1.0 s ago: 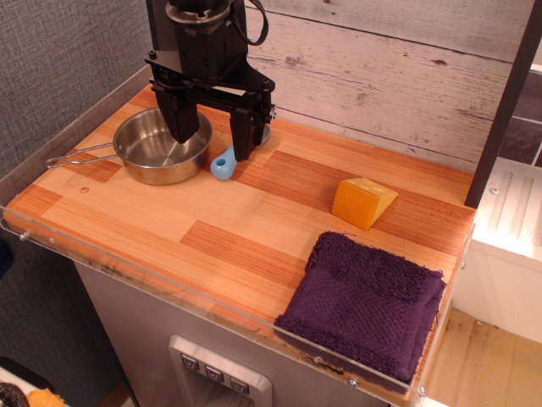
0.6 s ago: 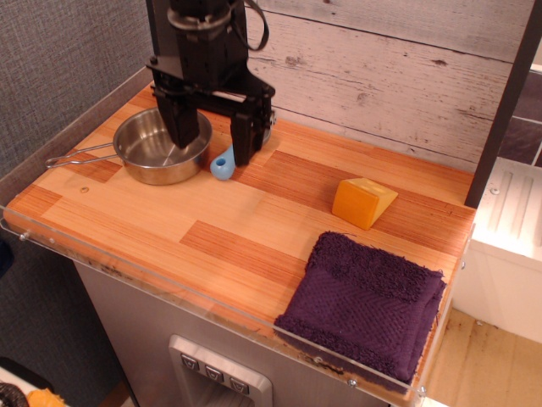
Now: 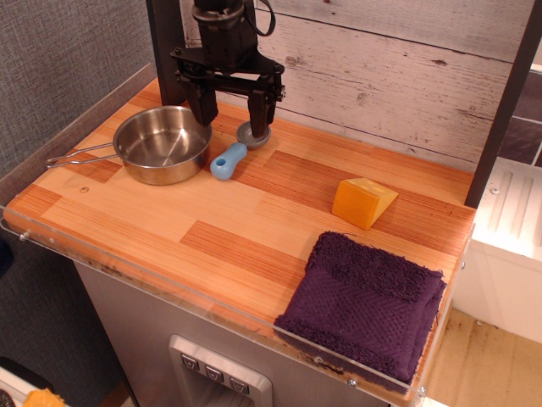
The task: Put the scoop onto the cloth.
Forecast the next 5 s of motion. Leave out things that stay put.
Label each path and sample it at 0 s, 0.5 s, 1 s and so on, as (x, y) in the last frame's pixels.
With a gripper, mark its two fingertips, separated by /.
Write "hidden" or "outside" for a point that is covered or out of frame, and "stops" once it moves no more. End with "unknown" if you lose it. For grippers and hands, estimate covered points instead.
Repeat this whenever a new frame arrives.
blue-handled gray scoop: (240, 150) (240, 150) (240, 150) (244, 152) (270, 169) (305, 203) (340, 237) (349, 274) (359, 288) stops
black robot gripper: (206, 125)/(258, 137) (214, 133)/(264, 146) (222, 147)/(271, 161) (228, 161)/(270, 174) (256, 181)/(280, 190) (291, 219)/(318, 229) (325, 257)/(356, 268) (329, 288)/(361, 302) (335, 295)/(379, 309) (293, 220)/(364, 245) (233, 131)/(303, 146)

